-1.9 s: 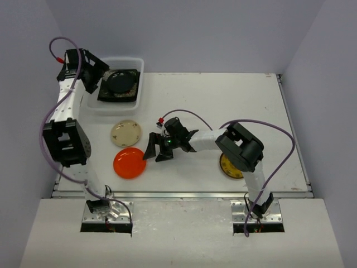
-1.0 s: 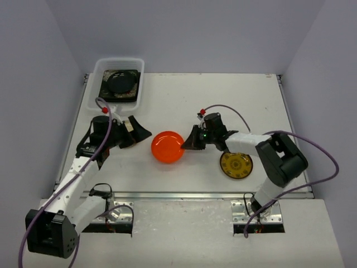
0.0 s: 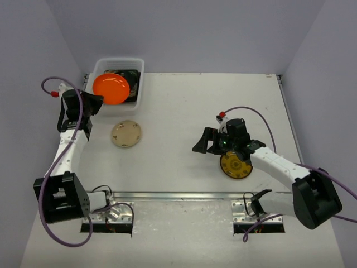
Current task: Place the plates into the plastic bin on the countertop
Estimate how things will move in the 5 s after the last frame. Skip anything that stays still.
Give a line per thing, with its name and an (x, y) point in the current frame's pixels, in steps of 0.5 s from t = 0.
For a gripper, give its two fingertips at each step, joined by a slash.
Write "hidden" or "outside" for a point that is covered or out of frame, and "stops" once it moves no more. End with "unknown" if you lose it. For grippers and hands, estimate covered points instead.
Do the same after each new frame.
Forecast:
orange plate: (111, 88) (118, 76) (121, 81) stops
cream plate: (126, 133) (126, 133) (126, 133) (126, 133) (127, 134) (142, 140) (175, 150) (177, 151) (176, 144) (133, 88) (122, 80)
robot's left gripper: (103, 98)/(103, 98) (111, 87)/(112, 85) (102, 73)/(109, 58) (104, 91)/(112, 76) (95, 120)/(109, 108) (113, 139)/(127, 131) (152, 149)/(163, 146) (163, 142)/(165, 142) (164, 136)/(164, 136) (106, 82)/(106, 82) (106, 83)/(110, 74)
robot's right gripper: (193, 149)/(206, 151) (198, 157)/(212, 157) (196, 160)/(209, 160) (158, 148)/(170, 149) (137, 132)/(140, 134) (170, 148)/(170, 148) (192, 148)/(192, 148) (191, 147)/(191, 147) (190, 144)/(198, 147) (211, 143)/(224, 148) (216, 153)/(229, 156)

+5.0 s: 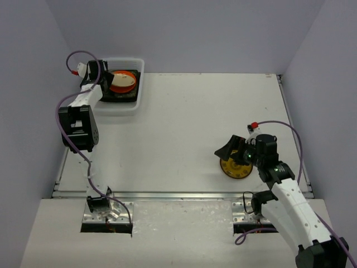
yellow patterned plate: (236, 164) (236, 164) (236, 164) (236, 164) (237, 165) (230, 157) (149, 93) (118, 70) (122, 79) stops
robot's left gripper: (107, 81)/(110, 77) (103, 78)/(112, 62) (180, 119)/(195, 115) (212, 150)/(223, 150) (224, 158)/(227, 159) (217, 151)/(217, 151) (110, 68)/(110, 68) (109, 76)/(109, 76) (106, 86)/(112, 70) (101, 91)/(118, 81) (95, 126)/(116, 122)
robot's right gripper: (216, 152)/(229, 156) (218, 154)/(233, 157) (231, 144)/(249, 146) (232, 147)/(250, 149) (229, 150)/(246, 151) (229, 150)/(246, 151) (229, 150)/(246, 151) (228, 149)/(245, 150) (227, 148)/(244, 149) (234, 142)/(254, 143) (242, 138)/(264, 137)

